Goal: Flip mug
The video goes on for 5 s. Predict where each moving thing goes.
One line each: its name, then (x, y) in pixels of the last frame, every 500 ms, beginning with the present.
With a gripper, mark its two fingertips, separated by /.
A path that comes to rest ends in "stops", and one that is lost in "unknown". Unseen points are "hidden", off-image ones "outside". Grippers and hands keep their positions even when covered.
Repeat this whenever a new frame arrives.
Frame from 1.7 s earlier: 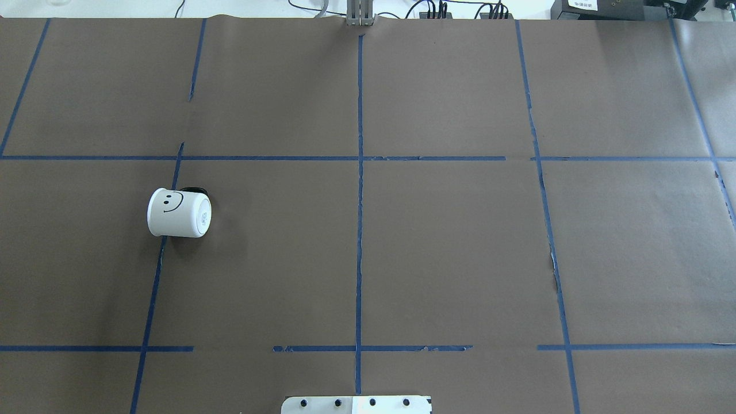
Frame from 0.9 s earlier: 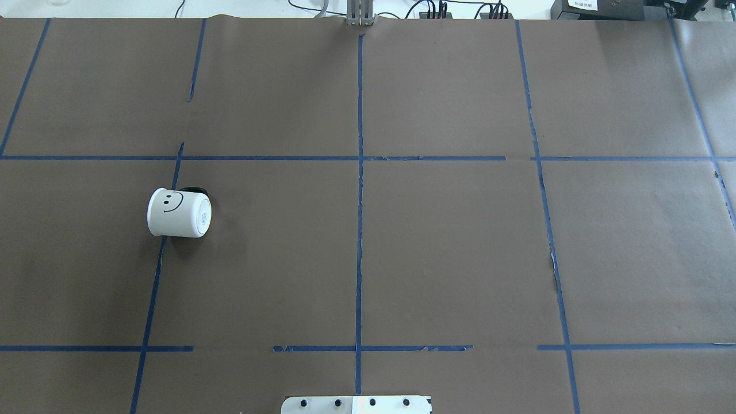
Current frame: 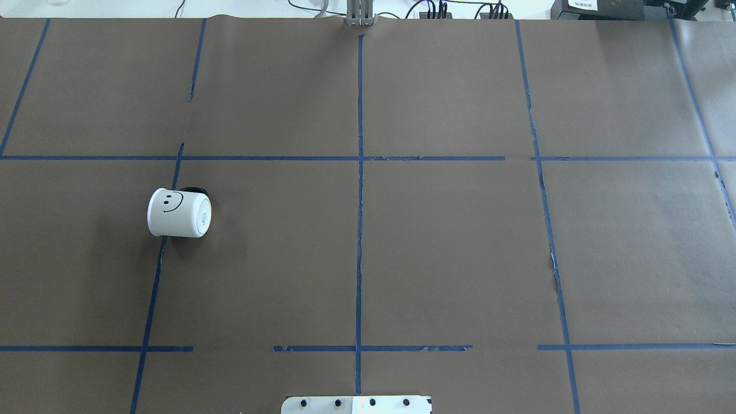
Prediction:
robot's left gripper: outside outside/(7, 133) (13, 148)/(38, 143) (42, 154)/(61, 140) (90, 165)/(105, 150) (128, 176)/(140, 160) (154, 187)/(167, 172) (161, 204)/(175, 191) (164, 210)/(179, 199) (174, 206)/(187, 195) (189, 206)/(192, 203)

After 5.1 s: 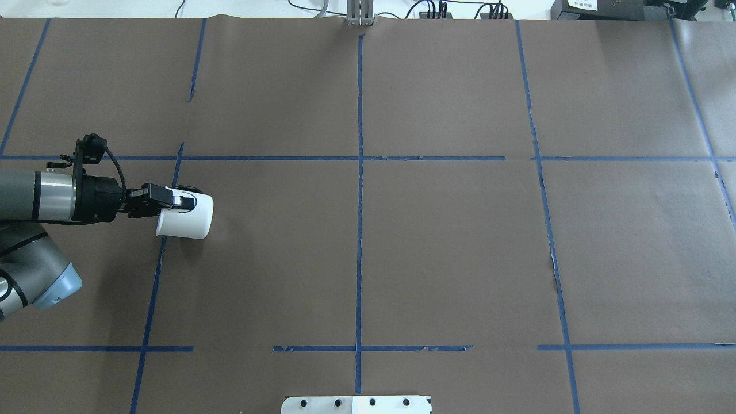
white smiley mug: (185, 214) (198, 210) (210, 207) (262, 179) (300, 155) (344, 178) (357, 200) (358, 211) (360, 219) stops
robot's left gripper: (192, 207)/(195, 204) (203, 209)/(203, 208) (228, 195)/(229, 195) (281, 165)/(282, 164) (336, 140)/(338, 139) (372, 171)/(374, 170) (382, 198)/(384, 198) (377, 209)/(379, 209) (381, 220)/(383, 220) (382, 222)/(384, 222) (368, 221)/(396, 221)

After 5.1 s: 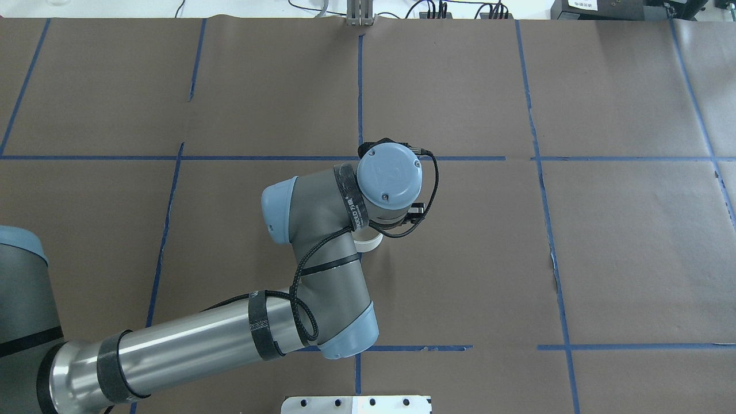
robot's left gripper: (364, 218)/(403, 219) (356, 193)/(407, 193) (292, 151)/(346, 157) (193, 98)/(239, 114) (71, 83)/(111, 100) outside outside outside outside stops

